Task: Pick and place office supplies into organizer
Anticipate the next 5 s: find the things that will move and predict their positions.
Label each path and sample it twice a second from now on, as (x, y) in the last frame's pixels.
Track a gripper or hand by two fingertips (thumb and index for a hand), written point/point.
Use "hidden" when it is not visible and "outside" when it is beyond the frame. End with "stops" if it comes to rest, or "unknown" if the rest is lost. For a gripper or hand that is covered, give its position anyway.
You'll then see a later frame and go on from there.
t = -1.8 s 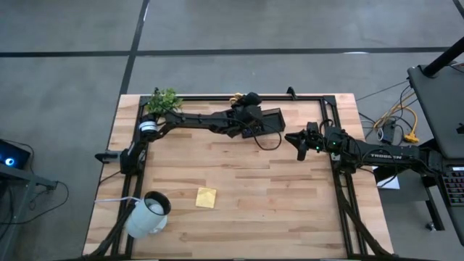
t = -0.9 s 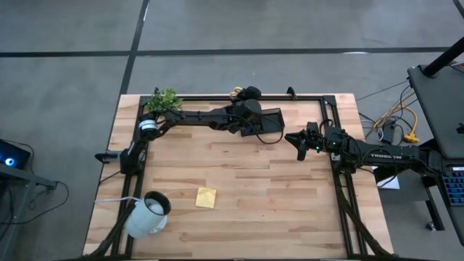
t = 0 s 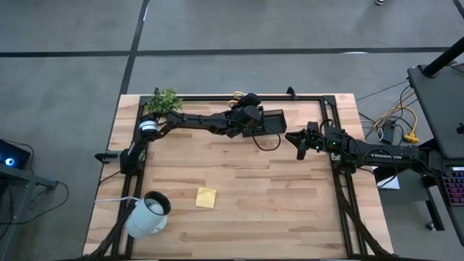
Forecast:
hand on the left: outside outside outside outside outside (64, 48)/(65, 54) (32, 105)/(30, 113) outside outside outside outside
hand on the right: outside outside outside outside (159, 4)/(162, 10) (72, 57)/(75, 67) (20, 122)/(24, 131) outside outside outside outside
robot's left gripper: (246, 96)/(244, 98) (247, 96)/(244, 98) (248, 94)/(243, 99) (249, 91)/(244, 96) (249, 90)/(245, 96) (246, 84)/(246, 92) (247, 92)/(251, 101) (246, 124)/(249, 134) (229, 156)/(228, 166) (221, 173)/(219, 182) (215, 185)/(212, 193)

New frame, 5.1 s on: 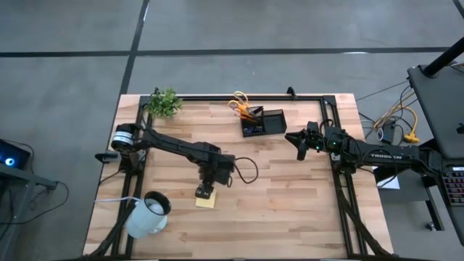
robot's left gripper: (213, 185)/(210, 193) (212, 189)/(210, 197) (212, 191)/(210, 198) (213, 193)/(212, 193) (214, 193)/(214, 193) (219, 191)/(219, 191) (221, 190)/(221, 190) (224, 184)/(225, 188) (217, 193)/(224, 198) (207, 197)/(216, 201) (204, 188)/(212, 192)

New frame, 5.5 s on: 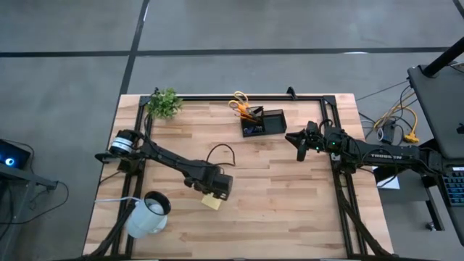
yellow sticky note pad: (213, 199) (214, 199) (216, 199) (217, 199) (223, 190) (233, 184) (236, 182) (241, 178) stops
robot's left gripper: (208, 191)/(216, 195) (209, 193)/(212, 194) (212, 194)/(212, 194) (217, 191)/(217, 191) (225, 182)/(225, 182) (234, 176)/(234, 176) (237, 174)/(237, 174) (240, 173)/(240, 173) (241, 173)/(241, 173) (249, 171)/(248, 179) (247, 169)/(244, 177)

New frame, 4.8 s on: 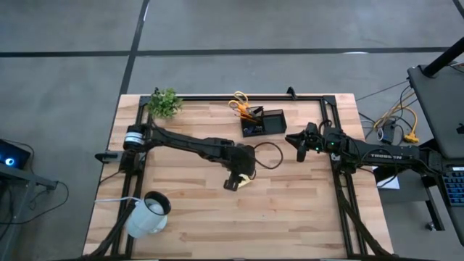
yellow sticky note pad: (242, 178) (242, 177) (241, 178) (239, 178) (239, 178) (243, 177) (246, 178) (251, 177) (258, 174) (267, 167) (280, 148)
robot's left gripper: (248, 171)/(246, 179) (248, 169)/(244, 175) (247, 170)/(243, 176) (241, 176)/(239, 179) (241, 177)/(241, 177) (246, 175)/(246, 175) (247, 175)/(247, 175) (251, 175)/(251, 175) (256, 173)/(256, 173) (269, 167)/(269, 167) (280, 146)/(280, 146)
robot's right gripper: (284, 138)/(285, 136) (285, 138)/(285, 137) (285, 138)/(285, 137) (285, 139)/(286, 138) (285, 139)/(286, 138) (285, 139)/(286, 138) (285, 138)/(286, 137) (290, 132)/(291, 130) (305, 130)/(306, 128) (308, 125)/(309, 123) (309, 124)/(310, 122)

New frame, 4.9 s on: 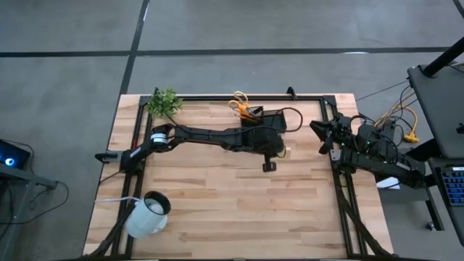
yellow sticky note pad: (281, 152) (280, 132) (279, 125) (277, 121) (275, 117) (275, 117) (275, 117) (274, 117) (274, 120) stops
robot's left gripper: (280, 150)/(280, 150) (279, 130)/(279, 130) (279, 122)/(279, 122) (275, 116)/(275, 116) (275, 110)/(275, 110) (275, 112)/(275, 112) (274, 113)/(275, 114) (276, 114)/(276, 115) (274, 118)/(274, 120) (276, 118)/(277, 122) (271, 117)/(273, 124)

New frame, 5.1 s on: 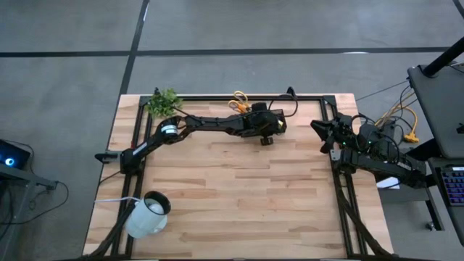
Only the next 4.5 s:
robot's left gripper: (272, 117)/(273, 124) (277, 111)/(279, 119) (279, 116)/(280, 121) (277, 111)/(277, 111) (277, 116)/(277, 116) (281, 111)/(281, 111) (254, 101)/(254, 101) (215, 102)/(215, 102) (208, 104)/(208, 104) (206, 103)/(206, 103)
robot's right gripper: (310, 123)/(311, 122) (310, 123)/(311, 122) (310, 123)/(311, 122) (310, 123)/(311, 122) (310, 123)/(311, 122) (309, 124)/(309, 122) (298, 122)/(299, 120) (288, 119)/(290, 117) (277, 108)/(280, 105) (272, 117)/(275, 112)

